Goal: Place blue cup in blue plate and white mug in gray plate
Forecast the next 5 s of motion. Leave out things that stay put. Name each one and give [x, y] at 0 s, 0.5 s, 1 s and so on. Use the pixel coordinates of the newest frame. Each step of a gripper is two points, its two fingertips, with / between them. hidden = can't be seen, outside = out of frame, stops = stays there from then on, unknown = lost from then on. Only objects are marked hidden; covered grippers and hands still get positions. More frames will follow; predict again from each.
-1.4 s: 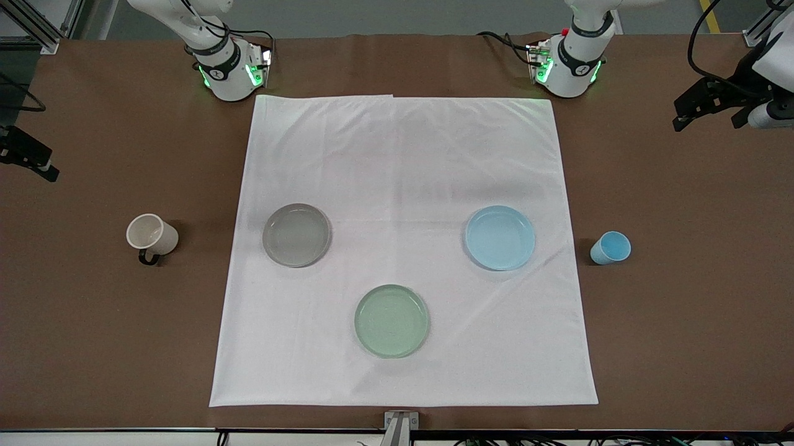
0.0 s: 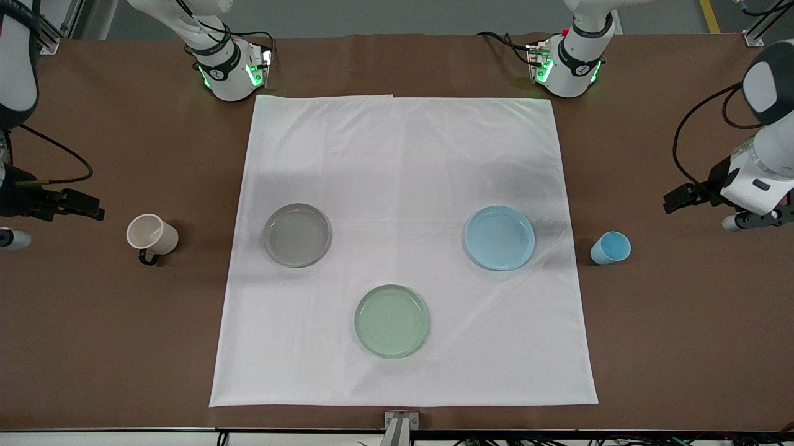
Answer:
white mug: [153, 237] [153, 237] [153, 237] [153, 237] [153, 237] [152, 235] [151, 228] [180, 223] [258, 222] [286, 223] [292, 226]
blue cup: [610, 248] [610, 248] [610, 248] [587, 244] [563, 239] [538, 235] [515, 235] [501, 234] stops
robot's left gripper: [668, 210]/[710, 203] [634, 233]/[666, 226] [620, 241]/[638, 238] [621, 246]/[622, 245] [594, 242]/[595, 241] [541, 231]/[542, 230] [513, 231]/[514, 230] [511, 232]/[513, 231] [510, 231]/[512, 231] [505, 234]/[513, 230] [512, 247]/[541, 233]
robot's right gripper: [54, 216]/[101, 215] [86, 264]/[125, 261] [113, 267]/[147, 264] [133, 264]/[161, 261] [142, 262]/[157, 261] [145, 263]/[153, 262] [144, 262]/[151, 262] [182, 247]/[190, 247] [271, 245]/[278, 245] [278, 254]/[285, 254] [286, 254]/[293, 254]

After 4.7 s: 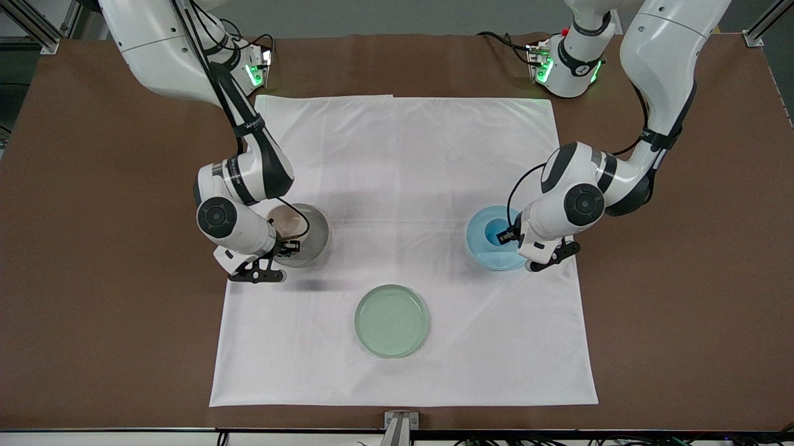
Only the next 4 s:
robot's left gripper: [502, 237]/[518, 230] [539, 256]/[573, 240] [611, 273]/[655, 258] [639, 236]/[691, 224] [664, 184]/[716, 180] [658, 152]/[709, 150] [652, 148]/[704, 147] [654, 147]/[706, 146] [660, 144]/[713, 142]
robot's right gripper: [282, 253]/[289, 253] [286, 254]/[293, 254] [287, 256]/[294, 256] [274, 254]/[299, 253] [192, 204]/[231, 207] [106, 167]/[149, 168] [67, 176]/[114, 177] [29, 173]/[82, 174] [27, 174]/[80, 175]

